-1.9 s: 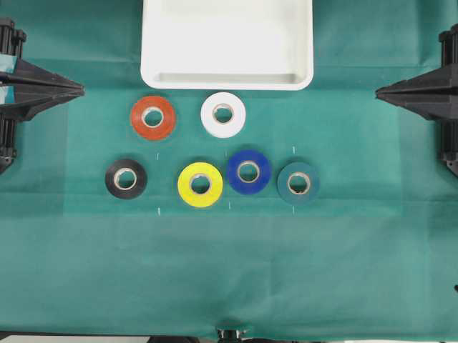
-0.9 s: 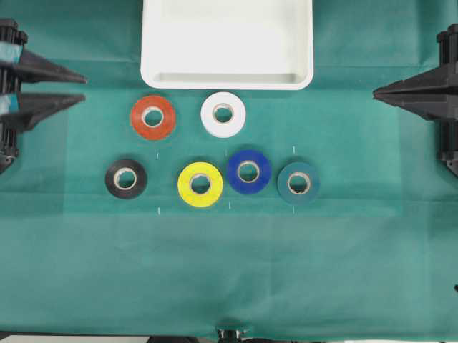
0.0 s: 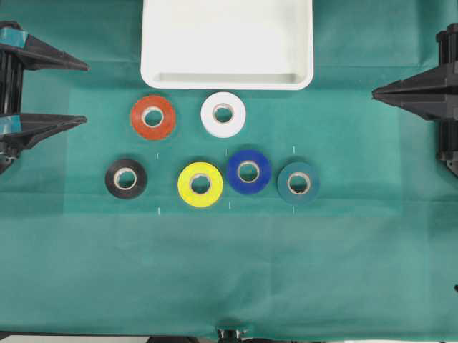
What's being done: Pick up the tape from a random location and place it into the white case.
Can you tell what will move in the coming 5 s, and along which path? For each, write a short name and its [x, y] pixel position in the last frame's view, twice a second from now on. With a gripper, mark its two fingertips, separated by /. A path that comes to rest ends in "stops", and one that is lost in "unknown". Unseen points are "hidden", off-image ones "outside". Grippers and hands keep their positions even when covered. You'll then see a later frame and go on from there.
left gripper: [89, 68]/[87, 119] [87, 50]/[90, 101] [94, 49]/[97, 99] [162, 36]/[167, 86] [231, 23]/[237, 73] [243, 24]/[249, 74] [237, 32]/[242, 80] [228, 42]/[231, 90] [218, 52]/[220, 99] [222, 54]/[222, 102] [223, 59]/[219, 106]

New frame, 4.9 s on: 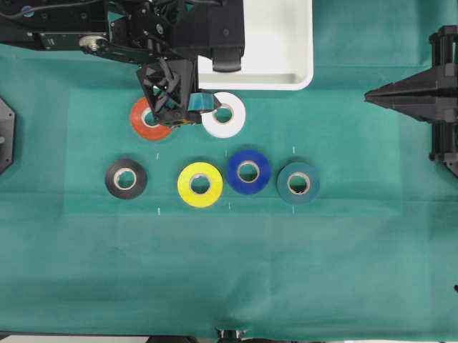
left gripper: [223, 58]/[221, 105] [226, 66]/[209, 110] [225, 69]/[205, 113] [227, 81]/[207, 124] [229, 94]/[210, 135] [230, 104]/[210, 144] [229, 107]/[209, 146] [228, 107]/[209, 145] [228, 107]/[209, 146] [225, 116]/[214, 138] [223, 120]/[216, 134]
right gripper: [364, 94]/[364, 99] [363, 95]/[363, 100] [360, 96]/[360, 101] [360, 96]/[360, 101] [359, 96]/[359, 101] [358, 96]/[358, 101] [357, 97]/[357, 102] [356, 97]/[356, 102] [354, 98]/[354, 103] stops

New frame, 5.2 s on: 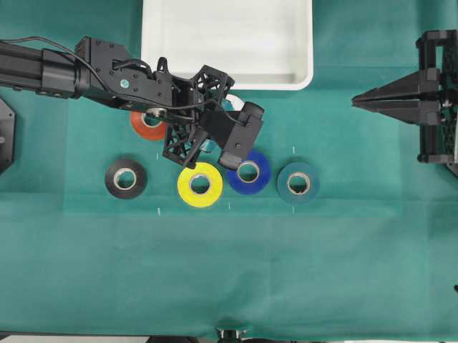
white tape roll: [225, 115] [225, 119] [222, 117] [219, 115] [217, 112] [215, 109] [215, 109] [215, 105] [214, 50] [212, 25] [211, 21]
left gripper: [223, 120]/[216, 134] [223, 124]/[216, 138] [220, 123]/[213, 137] [217, 120]/[209, 136] [214, 118]/[206, 134] [212, 114]/[204, 131] [211, 115]/[203, 131] [212, 111]/[204, 127] [211, 55]/[206, 72] [209, 31]/[205, 48] [209, 27]/[205, 44]

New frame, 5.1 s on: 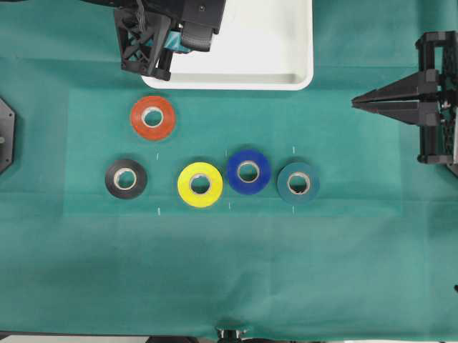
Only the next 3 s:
white tape roll: [211, 21] [211, 23] [217, 37] stops
left gripper: [209, 27]/[205, 44] [209, 29]/[205, 46] [215, 43]/[211, 59] [215, 44]/[211, 60] [214, 42]/[210, 57] [214, 42]/[210, 57] [216, 34]/[208, 66]

